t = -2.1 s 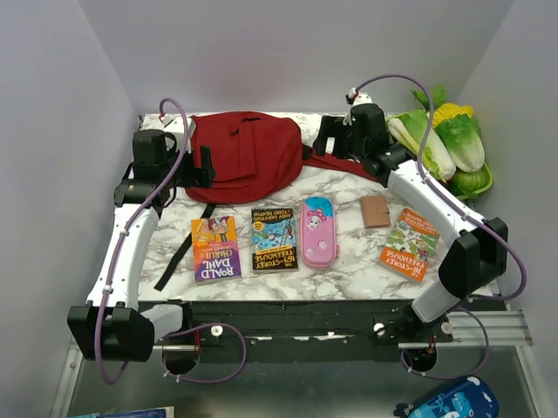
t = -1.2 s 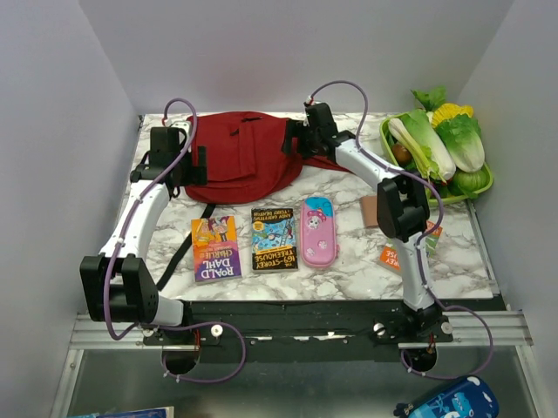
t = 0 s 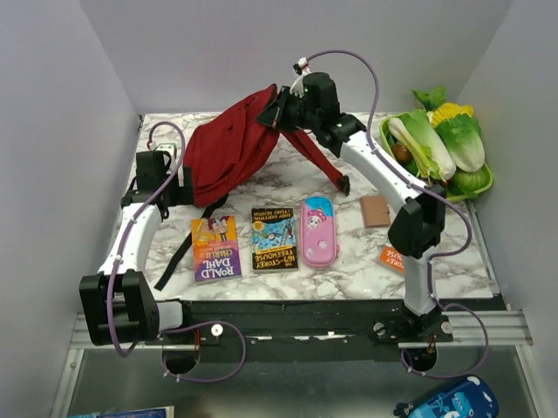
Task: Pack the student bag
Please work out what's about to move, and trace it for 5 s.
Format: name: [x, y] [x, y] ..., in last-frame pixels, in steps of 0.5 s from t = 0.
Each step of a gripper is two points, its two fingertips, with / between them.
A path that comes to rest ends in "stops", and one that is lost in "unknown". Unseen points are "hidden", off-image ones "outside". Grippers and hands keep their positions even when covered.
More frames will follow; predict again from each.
red backpack: [234, 149] [244, 182] [242, 204] stops
orange and purple Roald Dahl book: [215, 249] [216, 257] stops
orange Treehouse book: [411, 244] [417, 246] [432, 251] stops
robot's left gripper: [156, 196]/[186, 195] [157, 195]/[187, 194] [194, 172]/[221, 181] [216, 162]/[238, 175] [234, 167]/[243, 177] [235, 173]/[243, 187] [238, 181]/[239, 183] [232, 176]/[239, 188] [234, 169]/[241, 181] [236, 177]/[239, 184] [238, 179]/[238, 179]
robot's right gripper: [256, 121]/[256, 121] [285, 203]/[294, 203] [301, 219]/[322, 216] [304, 194]/[327, 191] [308, 196]/[329, 194] [307, 196]/[327, 195] [306, 200]/[325, 199] [301, 202]/[319, 201] [298, 208]/[314, 208] stops

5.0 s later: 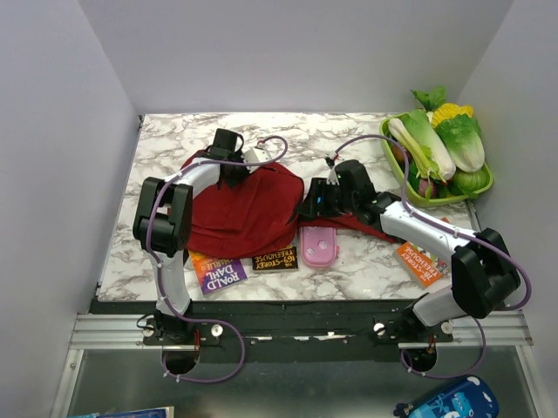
red backpack: [242, 207] [242, 207] [242, 207] [242, 207] [242, 207] [242, 207] [242, 208] [241, 213] [239, 221] [238, 226] [238, 226]
robot's left gripper: [238, 179]/[238, 179] [235, 167]/[235, 167] [232, 175]/[238, 188] [236, 179]/[238, 192] [239, 178]/[239, 189] [240, 180]/[240, 181] [238, 183]/[238, 183] [232, 190]/[232, 190] [236, 180]/[236, 180] [237, 193]/[237, 193] [238, 195]/[238, 195]
robot's right gripper: [298, 210]/[312, 211] [298, 210]/[309, 210] [298, 210]/[309, 210] [299, 211]/[309, 212] [298, 212]/[306, 212] [299, 217]/[306, 217] [299, 216]/[305, 216] [292, 187]/[305, 186] [262, 180]/[274, 182] [250, 181]/[259, 183] [246, 187]/[255, 190]

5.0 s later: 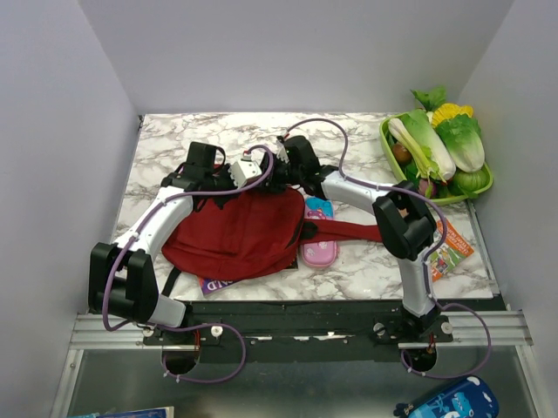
robot's left gripper: [238, 195]/[238, 195] [237, 200]/[237, 200] [229, 218]/[229, 218] [216, 241]/[216, 241] [212, 195]/[230, 214] [225, 187]/[246, 202] [221, 188]/[240, 203] [226, 190]/[228, 191] [224, 200]/[234, 208] [227, 207]/[236, 217] [207, 208]/[217, 215]

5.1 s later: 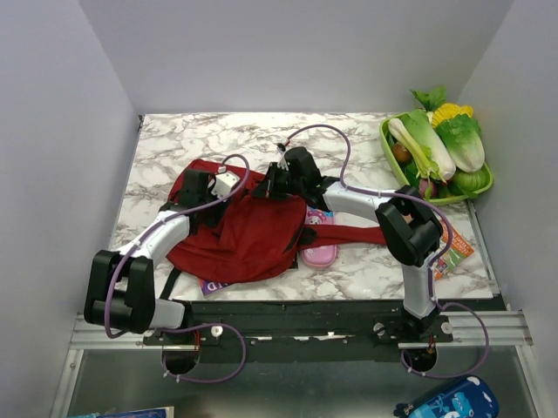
robot's left gripper: [209, 209]/[220, 216] [226, 218]/[241, 233] [223, 215]/[235, 225] [223, 216]/[223, 216] [218, 210]/[218, 210] [219, 210]/[219, 210] stops
robot's right gripper: [251, 195]/[251, 195] [251, 197]/[251, 197] [252, 198]/[252, 198] [252, 198]/[252, 198] [249, 198]/[267, 201] [315, 178]/[338, 186] [368, 206]/[389, 211] [377, 197]/[394, 201] [383, 198]/[397, 200] stops

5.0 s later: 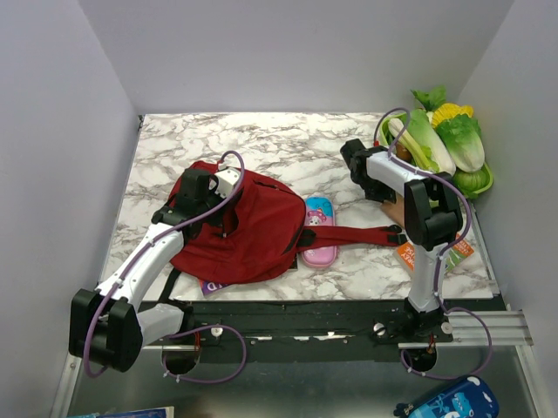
brown wallet: [398, 211] [399, 211] [399, 211] [399, 211] [399, 211] [401, 210] [395, 211] [382, 208] [347, 192] [327, 183] [327, 183]
robot's right gripper: [385, 201]/[396, 201] [385, 204]/[398, 204] [384, 204]/[398, 204] [384, 202]/[397, 202] [385, 205]/[397, 205] [392, 207]/[392, 207] [392, 208]/[392, 208] [364, 197]/[364, 197] [322, 169]/[322, 169] [337, 175]/[365, 180] [322, 179]/[346, 186]

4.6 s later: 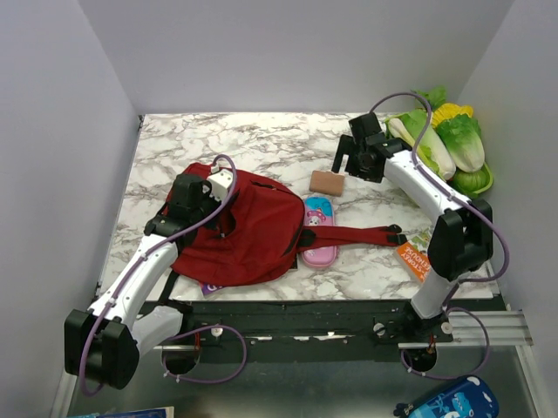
brown wallet: [327, 183] [327, 183] [325, 184] [324, 185] [305, 170] [266, 197] [242, 205] [228, 200] [224, 204] [226, 219] hidden
robot's left gripper: [219, 211]/[219, 211] [219, 211]/[219, 211] [218, 210]/[218, 210] [218, 209]/[218, 209] [215, 208]/[215, 208] [211, 201]/[211, 201] [212, 203]/[212, 203] [212, 203]/[212, 203] [213, 204]/[213, 204] [214, 204]/[214, 204] [219, 206]/[219, 206]
robot's right gripper: [336, 172]/[362, 179] [323, 180]/[347, 186] [328, 185]/[341, 190] [338, 188]/[338, 188] [328, 158]/[328, 158] [272, 195]/[272, 195] [251, 203]/[251, 203] [236, 195]/[236, 195] [232, 203]/[232, 203] [234, 219]/[234, 219] [221, 219]/[221, 219]

